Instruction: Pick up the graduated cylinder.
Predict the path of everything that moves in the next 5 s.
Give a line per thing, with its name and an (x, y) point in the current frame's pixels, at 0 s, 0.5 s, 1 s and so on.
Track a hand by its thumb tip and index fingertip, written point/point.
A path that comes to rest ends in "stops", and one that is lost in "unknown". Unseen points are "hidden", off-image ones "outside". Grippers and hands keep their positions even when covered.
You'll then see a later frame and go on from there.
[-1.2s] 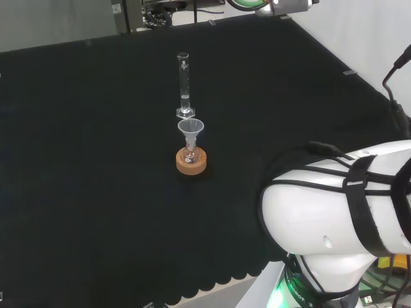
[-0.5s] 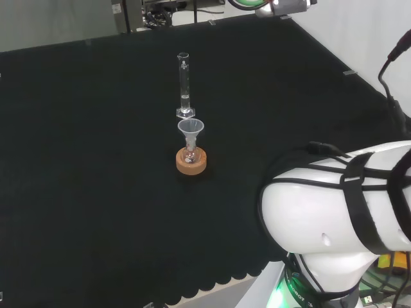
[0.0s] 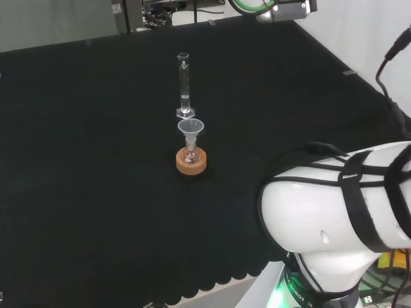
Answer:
white and black robot hand: outside outside outside (193, 50)/(198, 28) (193, 65)/(198, 44) (195, 74)/(193, 50) (193, 85)/(186, 60) (189, 87)/(183, 62) (184, 87)/(180, 63) (179, 87)/(177, 64) (178, 85)/(177, 64)

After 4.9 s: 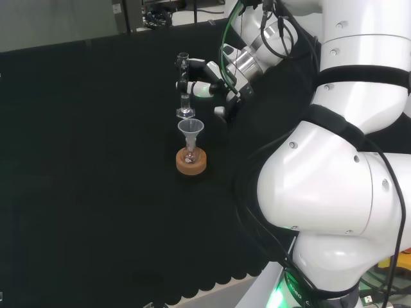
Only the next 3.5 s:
clear glass graduated cylinder: (185, 87) (185, 87) (185, 87) (185, 86) (186, 86) (186, 85) (191, 81) (195, 77)
white and black robot hand: (178, 85)/(177, 64) (180, 86)/(178, 65) (180, 87)/(178, 66) (180, 86)/(177, 70) (179, 85)/(176, 74) (178, 84)/(176, 75) (182, 80)/(180, 71) (184, 76)/(183, 65)

